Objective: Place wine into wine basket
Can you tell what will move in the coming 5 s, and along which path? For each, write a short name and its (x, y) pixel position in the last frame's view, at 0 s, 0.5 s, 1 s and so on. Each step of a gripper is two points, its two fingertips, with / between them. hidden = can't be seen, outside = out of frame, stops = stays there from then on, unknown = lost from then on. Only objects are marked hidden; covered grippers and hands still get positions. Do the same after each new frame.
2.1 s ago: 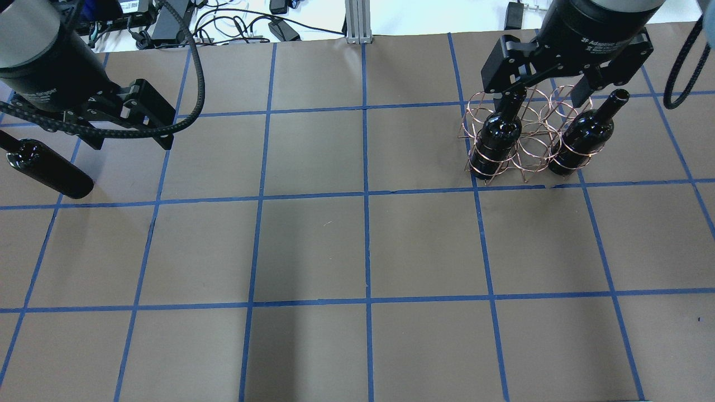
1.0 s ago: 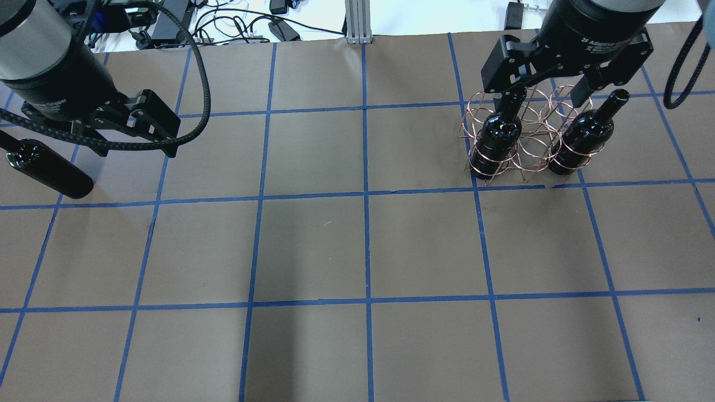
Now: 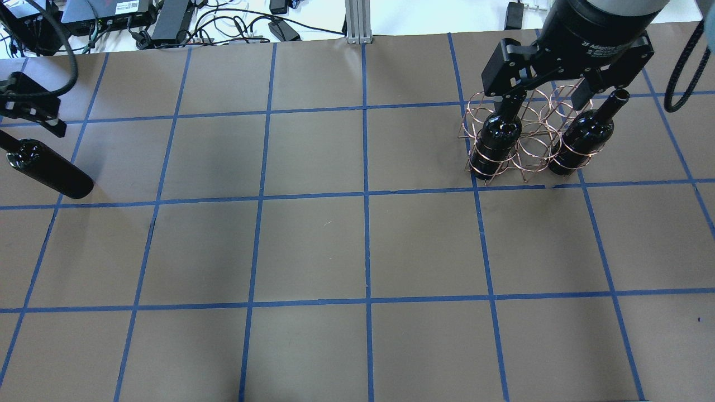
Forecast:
dark wine bottle: (46, 166) (46, 166) (46, 166) (46, 166) (46, 166) (46, 166) (46, 166) (46, 166) (53, 157) (63, 146) (74, 134)
robot's left gripper: (2, 137)/(64, 132) outside outside outside outside/(6, 124) outside/(11, 130) outside/(13, 133) outside/(11, 138) outside/(6, 139) outside/(11, 126) (33, 101)/(51, 98)

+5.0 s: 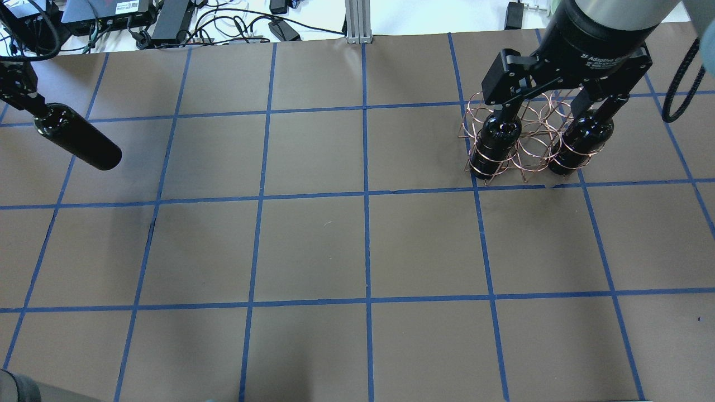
dark wine bottle: (74, 134) (161, 130) (217, 144) (242, 162) (264, 194) (287, 225) (295, 238) (296, 244) (298, 256) stops
robot's left gripper: (34, 101)/(52, 98) (117, 99)/(135, 96) (193, 122)/(211, 118) (248, 160)/(266, 156) (267, 202)/(285, 199) (271, 211)/(289, 209) (272, 214)/(290, 212) (273, 218)/(292, 217) (264, 219)/(301, 216) (245, 208)/(299, 203) (181, 144)/(241, 136)

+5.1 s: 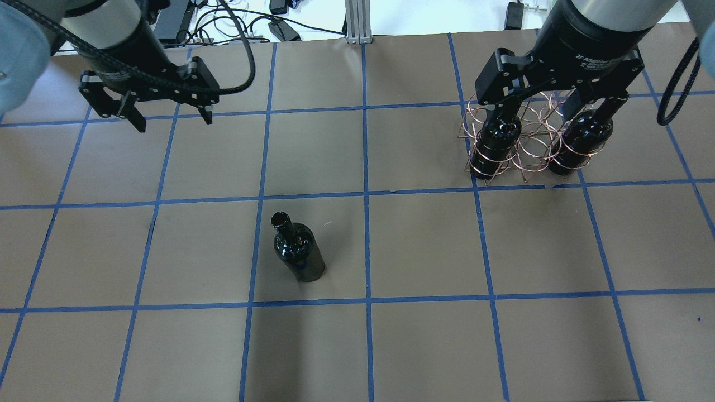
dark wine bottle: (298, 249) (298, 252) (298, 251) (298, 251) (298, 251) (298, 251) (298, 251) (298, 251) (300, 246) (322, 235) (381, 214)
robot's left gripper: (147, 128)/(208, 120) (72, 105)/(134, 97) (72, 107)/(134, 99) (82, 108)/(143, 100) (94, 108)/(152, 98) (119, 103)/(174, 91) (135, 111)/(188, 98) (123, 94)/(179, 83) (120, 101)/(178, 94) (79, 105)/(143, 102) (63, 109)/(131, 107)
robot's right gripper: (494, 116)/(565, 113) (467, 112)/(537, 116) (386, 118)/(451, 125) (316, 145)/(376, 151) (274, 192)/(333, 191) (263, 223)/(317, 219) (269, 237)/(313, 233) (281, 238)/(303, 236) (281, 237)/(300, 235) (291, 221)/(310, 220) (345, 197)/(367, 195)

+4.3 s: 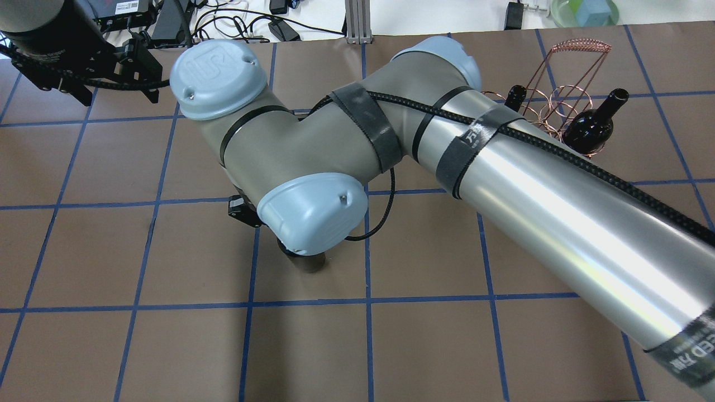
dark wine bottle: (301, 242) (359, 221) (417, 200) (493, 184) (559, 163) (579, 133) (573, 104) (565, 98) (559, 100) stops
robot's left gripper: (91, 101)/(153, 98) (59, 107)/(128, 105) (77, 117)/(143, 115) (94, 120)/(157, 117) (101, 121)/(162, 114) (101, 123)/(162, 117) (102, 124)/(164, 117) (109, 130)/(170, 124) (115, 124)/(175, 120) (113, 125)/(174, 121) (95, 129)/(159, 127)
robot's right gripper: (284, 230)/(303, 228) (319, 207)/(339, 205) (405, 176)/(426, 172) (507, 151)/(528, 144) (594, 132)/(615, 125) (616, 83)/(638, 77) (602, 61)/(623, 56) (594, 59)/(614, 53) (586, 62)/(605, 57) (585, 65)/(604, 60) (589, 67)/(608, 62)

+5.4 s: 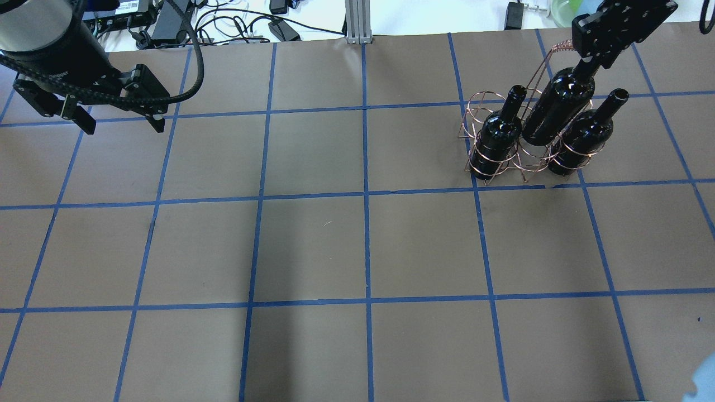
dark wine bottle: (560, 104) (556, 112) (553, 119) (548, 126) (544, 132) stops
robot's left gripper: (95, 130)/(159, 127) (96, 131)/(160, 129) (97, 132)/(161, 130) (101, 139)/(164, 137) (117, 140)/(178, 135) (118, 140)/(179, 136) (118, 140)/(178, 136) (116, 141)/(177, 137) (118, 141)/(179, 139) stops
robot's right gripper: (590, 67)/(609, 61) (586, 75)/(605, 70) (579, 82)/(597, 77) (569, 96)/(585, 91) (564, 104)/(580, 99) (558, 101)/(593, 91) (573, 87)/(627, 71) (582, 106)/(645, 87) (555, 122)/(622, 107) (503, 120)/(572, 112) (488, 111)/(556, 106)

